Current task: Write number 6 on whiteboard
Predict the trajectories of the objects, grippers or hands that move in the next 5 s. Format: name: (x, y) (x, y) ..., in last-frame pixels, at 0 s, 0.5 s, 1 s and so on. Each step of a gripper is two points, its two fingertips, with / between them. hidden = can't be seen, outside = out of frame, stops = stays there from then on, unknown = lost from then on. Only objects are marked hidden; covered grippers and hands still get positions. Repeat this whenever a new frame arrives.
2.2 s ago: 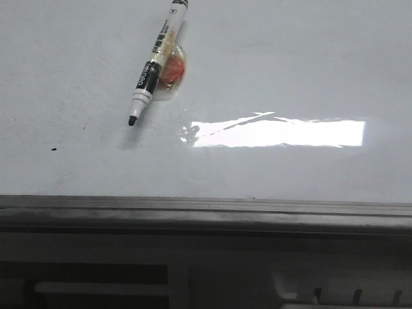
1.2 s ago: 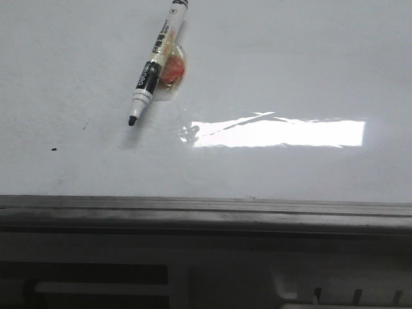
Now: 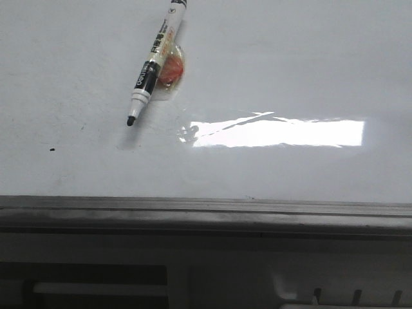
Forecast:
whiteboard marker with taped red magnet: (160, 59) (160, 59) (160, 59) (162, 57) (174, 47) (188, 45) (208, 70) (212, 89) hidden hidden hidden
left gripper: outside outside outside (151, 92)/(142, 70) (136, 106)/(136, 77) (125, 124)/(134, 90) (134, 153)/(145, 117) (137, 168)/(149, 128) outside outside outside
right gripper: outside outside outside outside outside outside (313, 57)/(303, 39) (178, 85)/(191, 65) outside outside outside

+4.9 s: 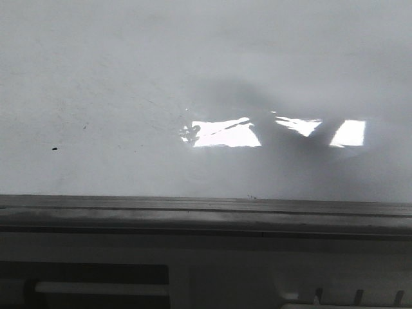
whiteboard marker with taped red magnet: hidden (330, 0) (296, 42) (291, 112) (294, 79) (283, 46) (290, 37) (308, 48) (312, 46) (313, 48) (250, 34)
left gripper: outside outside outside outside outside outside outside (152, 76)/(160, 37) (238, 157)/(234, 109) (257, 189)/(256, 153) (222, 150)/(216, 121)
right gripper: outside outside (279, 28)/(287, 17) (266, 102)/(274, 89) (270, 70)/(278, 57) (261, 29)/(270, 19) (270, 15)/(280, 2) (289, 25)/(300, 6) (290, 24)/(302, 5) (289, 27)/(300, 7) outside

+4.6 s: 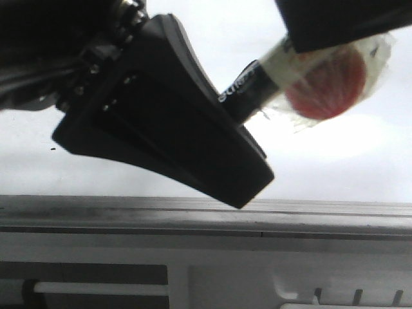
whiteboard marker with taped red magnet: (313, 49) (225, 29) (177, 32) (169, 59) (162, 71) (171, 80) (172, 83) (181, 92) (185, 97) stops
left gripper: (256, 191)/(259, 158) (209, 135)/(199, 106) (182, 114)/(174, 78) (178, 130)/(184, 74) (182, 129)/(197, 52) (196, 139)/(212, 52) (200, 136)/(213, 48) (218, 124)/(218, 36) (227, 118)/(220, 30) outside outside

